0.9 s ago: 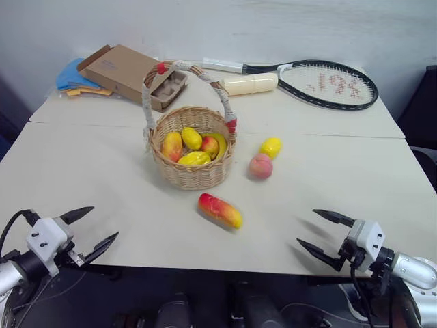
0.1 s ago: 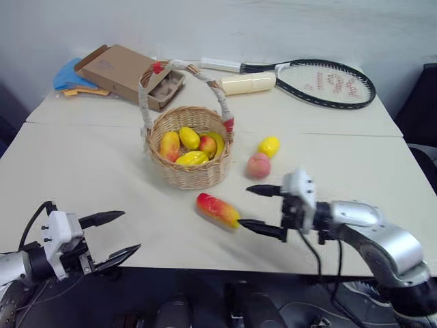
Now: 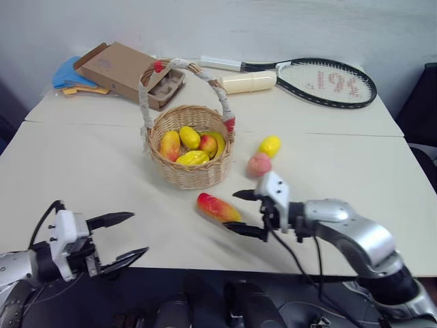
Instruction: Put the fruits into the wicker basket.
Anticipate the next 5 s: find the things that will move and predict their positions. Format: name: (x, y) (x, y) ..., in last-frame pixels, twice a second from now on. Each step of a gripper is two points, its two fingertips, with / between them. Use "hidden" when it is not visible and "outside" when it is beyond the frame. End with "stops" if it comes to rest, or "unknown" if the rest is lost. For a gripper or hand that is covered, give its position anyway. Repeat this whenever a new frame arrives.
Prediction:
long red-yellow mango: (219, 209) (223, 201) (208, 164) (197, 140) (187, 139) (187, 140) (188, 139) (189, 139) (191, 139) (193, 139) (185, 139)
pink peach: (259, 165) (257, 164) (254, 163) (259, 164) (252, 164) (253, 163) (254, 166) (236, 165) (206, 160) (175, 155) (168, 156)
yellow lemon: (270, 146) (266, 145) (264, 144) (269, 145) (262, 144) (263, 144) (263, 144) (264, 145) (265, 145) (267, 146) (260, 145)
wicker basket: (190, 137) (186, 136) (183, 136) (189, 136) (181, 138) (181, 137) (182, 137) (183, 137) (185, 137) (187, 137) (179, 137)
left gripper: (135, 214)/(149, 247) (140, 209)/(156, 243) (129, 190)/(150, 221) (131, 184)/(152, 215) (145, 184)/(162, 216) (150, 187)/(167, 218) (148, 187)/(166, 218) (140, 183)/(160, 212) (129, 176)/(153, 203) (118, 169)/(146, 194) (150, 176)/(170, 206)
right gripper: (232, 195)/(222, 223) (230, 192)/(221, 214) (236, 167)/(224, 191) (261, 162)/(246, 191) (302, 169)/(283, 194) (268, 150)/(250, 172) (249, 153)/(238, 169) (246, 156)/(237, 174) (247, 158)/(235, 182) (248, 160)/(234, 191) (312, 176)/(290, 193)

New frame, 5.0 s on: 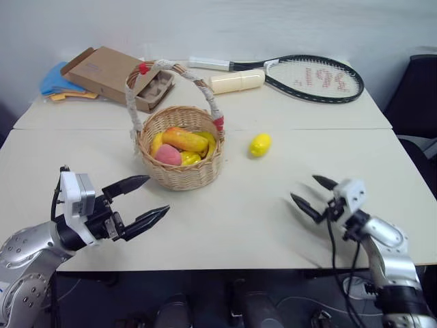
long red-yellow mango: (185, 139) (183, 139) (179, 139) (180, 139) (186, 139) (185, 138) (181, 139) (184, 140) (246, 150) (334, 139) (338, 142)
pink peach: (168, 156) (166, 156) (161, 156) (163, 156) (168, 154) (166, 154) (162, 155) (164, 156) (216, 161) (301, 133) (308, 133)
yellow lemon: (260, 145) (259, 143) (259, 142) (256, 161) (170, 124) (194, 155) (190, 157) (191, 160) (242, 172) (315, 152) (321, 153)
wicker basket: (179, 137) (176, 137) (172, 136) (173, 136) (178, 135) (177, 135) (173, 136) (176, 138) (238, 145) (328, 131) (335, 134)
left gripper: (150, 176)/(170, 206) (156, 173)/(175, 202) (156, 174)/(175, 202) (134, 173)/(156, 200) (104, 176)/(132, 195) (104, 173)/(134, 193) (104, 167)/(134, 188) (109, 165)/(139, 187) (135, 148)/(159, 174) (165, 139)/(182, 165) (159, 152)/(176, 176)
right gripper: (312, 176)/(290, 193) (266, 115)/(241, 127) (262, 128)/(247, 141) (242, 150)/(235, 172) (171, 113)/(148, 132) (173, 111)/(158, 147) (199, 106)/(183, 137) (189, 119)/(186, 131) (252, 127)/(249, 132) (343, 117)/(341, 121) (387, 125)/(367, 138)

